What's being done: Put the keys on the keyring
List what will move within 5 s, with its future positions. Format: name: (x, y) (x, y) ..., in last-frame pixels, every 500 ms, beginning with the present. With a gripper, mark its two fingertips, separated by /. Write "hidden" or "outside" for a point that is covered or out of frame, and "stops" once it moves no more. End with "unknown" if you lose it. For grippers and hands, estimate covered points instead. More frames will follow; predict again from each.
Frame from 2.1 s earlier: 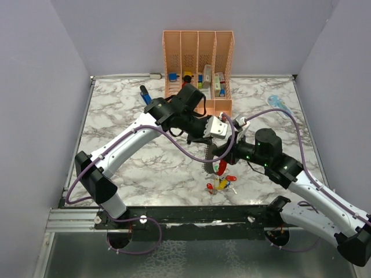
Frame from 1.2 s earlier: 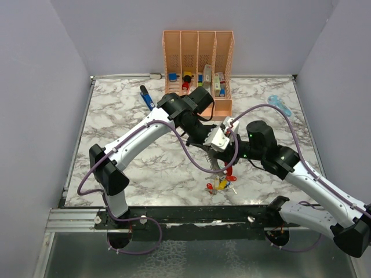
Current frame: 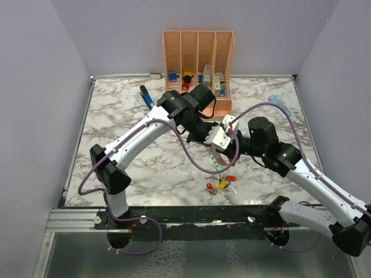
metal keyring holder with red handle: (223, 155) (221, 155) (219, 158) (217, 157) (214, 156) (214, 155) (213, 155) (213, 157) (214, 159) (217, 159) (219, 160)
robot's left gripper: (207, 146)/(207, 146) (208, 147)/(207, 149) (210, 139)/(209, 142) (212, 138)/(211, 142) (215, 136)/(214, 139) (215, 138)/(215, 138) (212, 138)/(212, 138) (210, 140)/(210, 140) (208, 143)/(208, 143) (207, 143)/(207, 144) (206, 146)/(206, 146)

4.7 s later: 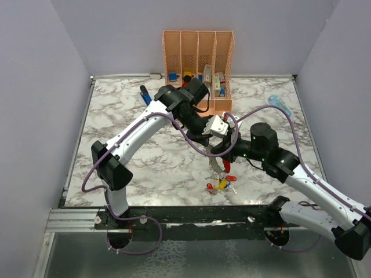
metal keyring holder with red handle: (218, 159) (219, 160) (217, 163) (216, 171) (218, 162) (220, 156) (216, 157) (206, 162) stops
robot's left gripper: (207, 145)/(206, 145) (206, 146)/(206, 146) (201, 153)/(200, 153) (195, 156)/(195, 156) (197, 140)/(197, 142) (199, 138)/(199, 141) (191, 146)/(192, 149) (183, 141)/(184, 144) (174, 133)/(176, 136) (158, 126)/(160, 128) (158, 128)/(159, 130)
robot's right gripper: (211, 150)/(212, 149) (211, 151)/(212, 150) (209, 157)/(209, 156) (209, 166)/(209, 165) (213, 151)/(214, 150) (219, 144)/(220, 144) (218, 145)/(219, 145) (211, 147)/(215, 150) (207, 141)/(215, 142) (194, 164)/(198, 158) (193, 167)/(195, 162)

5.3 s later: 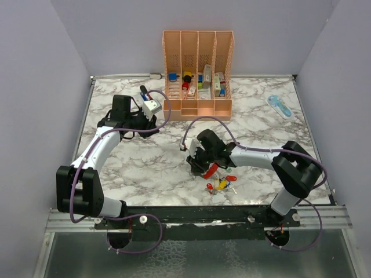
metal keyring holder with red handle: (205, 165) (202, 164) (199, 161) (197, 159) (196, 161) (194, 162) (196, 161) (197, 159) (197, 156) (201, 152) (205, 151)
robot's left gripper: (157, 128)/(159, 130) (161, 129)/(163, 131) (181, 134)/(181, 138) (190, 142)/(189, 148) (195, 145)/(194, 151) (195, 150)/(195, 152) (196, 153)/(196, 154) (199, 149)/(199, 149) (198, 147)/(198, 147) (199, 136)/(199, 136) (202, 142)/(202, 142)
robot's right gripper: (192, 170)/(193, 166) (193, 166)/(193, 165) (193, 151)/(193, 150) (194, 148)/(194, 147) (194, 150)/(195, 149) (195, 151)/(195, 150) (196, 152)/(196, 151) (199, 152)/(200, 147) (213, 144)/(218, 138) (212, 149)/(217, 144) (215, 148)/(219, 144)

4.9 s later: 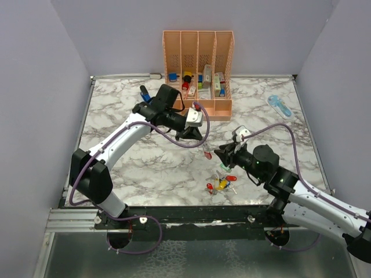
metal keyring holder with red handle: (206, 149) (205, 154) (205, 158) (203, 160) (204, 162) (204, 160) (205, 158) (204, 154) (202, 152) (200, 153) (196, 152)
robot's left gripper: (202, 139)/(202, 139) (202, 147)/(202, 148) (204, 147)/(204, 148) (204, 150)/(204, 150) (203, 151)/(203, 152) (204, 150)/(204, 151) (200, 125)/(199, 129) (196, 125)/(197, 128) (196, 126)/(195, 140) (201, 129)/(198, 150) (202, 135)/(197, 154)
robot's right gripper: (215, 149)/(219, 146) (213, 145)/(216, 142) (207, 148)/(210, 144) (207, 148)/(210, 143) (204, 149)/(206, 146) (207, 149)/(207, 149) (210, 149)/(211, 149) (207, 142)/(208, 142) (207, 143)/(208, 144) (202, 148)/(202, 149) (200, 147)/(200, 147)

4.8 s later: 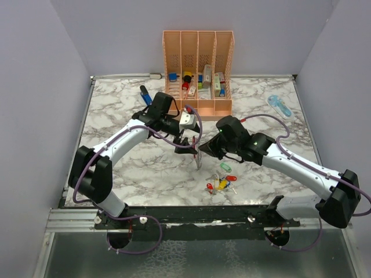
metal keyring holder with red handle: (197, 153) (194, 152) (197, 153) (200, 154) (204, 157) stops
robot's left gripper: (202, 133)/(198, 153) (203, 135)/(199, 153) (202, 142)/(200, 151) (201, 145)/(201, 148) (202, 148)/(201, 150) (205, 148)/(202, 157) (205, 151)/(203, 155) stops

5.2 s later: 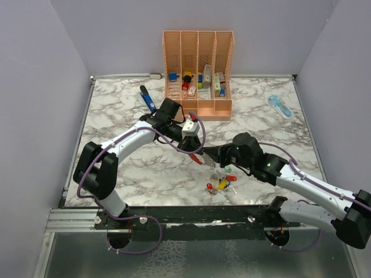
metal keyring holder with red handle: (202, 159) (201, 159) (198, 160) (196, 160) (195, 156) (190, 149) stops
key with yellow tag: (215, 181) (215, 181) (215, 181) (215, 181) (215, 181) (215, 181) (215, 181) (215, 181) (215, 181) (215, 175) (213, 160)
robot's left gripper: (205, 152)/(204, 154) (204, 152)/(203, 154) (202, 154)/(201, 156) (201, 154)/(200, 155) (200, 147)/(200, 149) (194, 140)/(194, 141) stops
robot's right gripper: (204, 148)/(204, 150) (217, 138)/(217, 151) (220, 138)/(227, 140) (211, 149)/(217, 144) (218, 158)/(223, 157) (221, 178)/(225, 178) (214, 176)/(218, 175) (214, 175)/(218, 175) (215, 175)/(218, 175) (217, 177)/(218, 176) (212, 153)/(213, 152)

